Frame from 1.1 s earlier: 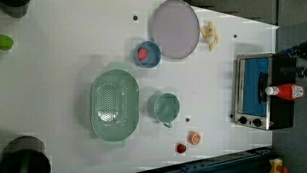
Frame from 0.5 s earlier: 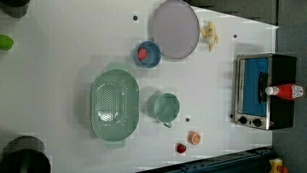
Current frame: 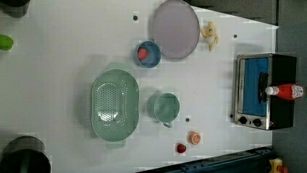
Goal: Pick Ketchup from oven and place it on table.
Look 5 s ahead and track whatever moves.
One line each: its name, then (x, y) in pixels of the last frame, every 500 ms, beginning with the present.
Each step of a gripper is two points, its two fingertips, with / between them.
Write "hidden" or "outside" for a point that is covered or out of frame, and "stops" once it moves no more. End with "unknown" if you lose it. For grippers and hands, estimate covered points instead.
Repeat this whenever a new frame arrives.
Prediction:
red ketchup bottle: (287, 91) (287, 91) (287, 91) (287, 91) (288, 91) (290, 91) (296, 89) hidden hidden (230, 89) (213, 91)
robot gripper: outside outside (301, 85)/(300, 106) (295, 84)/(295, 104) (294, 82)/(294, 102) (297, 82)/(296, 100) (305, 80)/(305, 98) outside outside (225, 76)/(244, 91) (209, 80)/(224, 95)

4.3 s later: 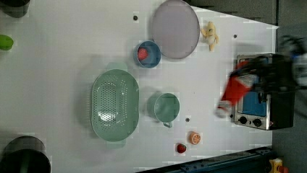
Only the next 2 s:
red ketchup bottle: (236, 88) (219, 90) (202, 93) (197, 93) (197, 93)
robot gripper: (231, 75)/(251, 89) (215, 79)/(231, 94) (199, 83)/(211, 98) (203, 79)/(213, 96) (278, 59)/(282, 83)

